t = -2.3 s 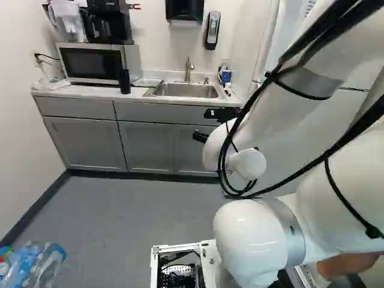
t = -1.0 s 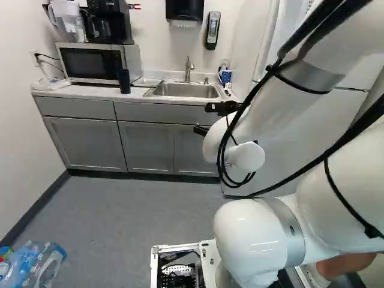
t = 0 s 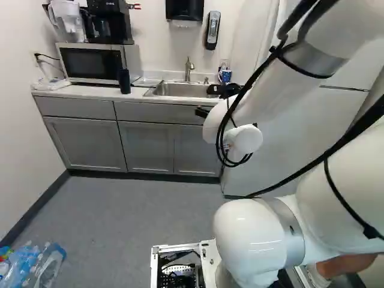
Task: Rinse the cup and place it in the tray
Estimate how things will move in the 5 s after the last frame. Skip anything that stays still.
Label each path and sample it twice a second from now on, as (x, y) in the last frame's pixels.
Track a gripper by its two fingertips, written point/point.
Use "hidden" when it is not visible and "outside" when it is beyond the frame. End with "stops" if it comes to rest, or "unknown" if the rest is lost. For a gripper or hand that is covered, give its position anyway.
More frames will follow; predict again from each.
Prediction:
robot gripper: (199, 107)/(235, 110) (200, 98)/(236, 101) (200, 91)/(236, 94) (200, 84)/(236, 87) (200, 77)/(236, 80) (200, 70)/(236, 73) (200, 65)/(236, 68) (200, 60)/(236, 63) (200, 56)/(236, 59) (200, 52)/(236, 55) (200, 47)/(236, 50)

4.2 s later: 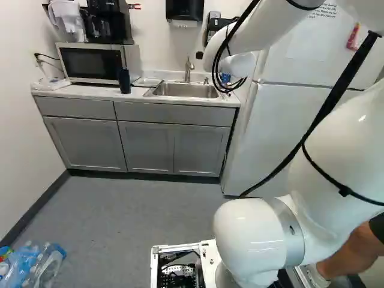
metal faucet lever: (188, 60) (188, 60) (188, 60) (188, 60) (189, 60) (189, 60) (195, 60) (210, 61) (226, 63) (241, 64) (242, 65)
robot gripper: (200, 54)/(236, 57) (200, 50)/(236, 53) (200, 46)/(236, 49) (200, 43)/(236, 46) stops

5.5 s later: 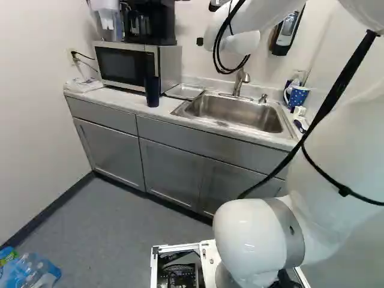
robot gripper: (200, 43)/(236, 46) (200, 43)/(236, 46) (202, 43)/(236, 46) (205, 47)/(238, 50) (209, 53)/(240, 56) (214, 59)/(243, 63) (218, 63)/(246, 67) (221, 63)/(248, 66) (221, 60)/(248, 64) stops

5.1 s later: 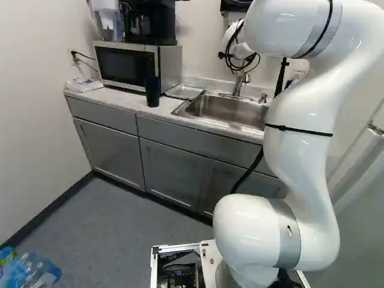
robot gripper: (221, 58)/(248, 61) (223, 58)/(251, 61) (229, 59)/(258, 62) (235, 65)/(265, 69) (237, 73)/(268, 77) (238, 81)/(270, 86) (239, 90)/(271, 95) (238, 90)/(270, 95) (236, 82)/(267, 87) (234, 74)/(263, 79) (229, 69)/(258, 73)

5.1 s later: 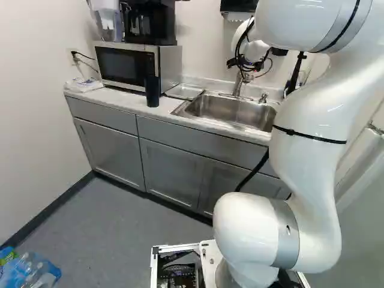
robot gripper: (229, 68)/(257, 72) (223, 67)/(251, 71) (220, 65)/(247, 69) (219, 63)/(245, 68) (220, 63)/(246, 67) (224, 66)/(251, 70) (230, 71)/(257, 75) (234, 79)/(263, 83) (236, 86)/(265, 90) (235, 89)/(265, 93) (235, 93)/(265, 97)

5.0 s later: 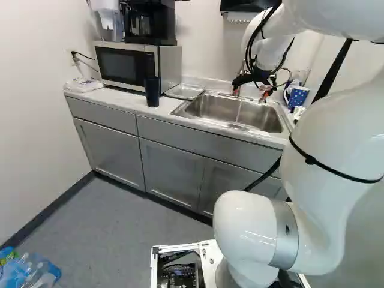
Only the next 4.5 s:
robot gripper: (235, 93)/(265, 97) (227, 92)/(257, 95) (218, 92)/(248, 93) (209, 92)/(238, 92) (200, 92)/(228, 91) (190, 91)/(217, 90) (180, 91)/(207, 89) (170, 90)/(197, 88) (160, 89)/(188, 86) (154, 88)/(181, 84)

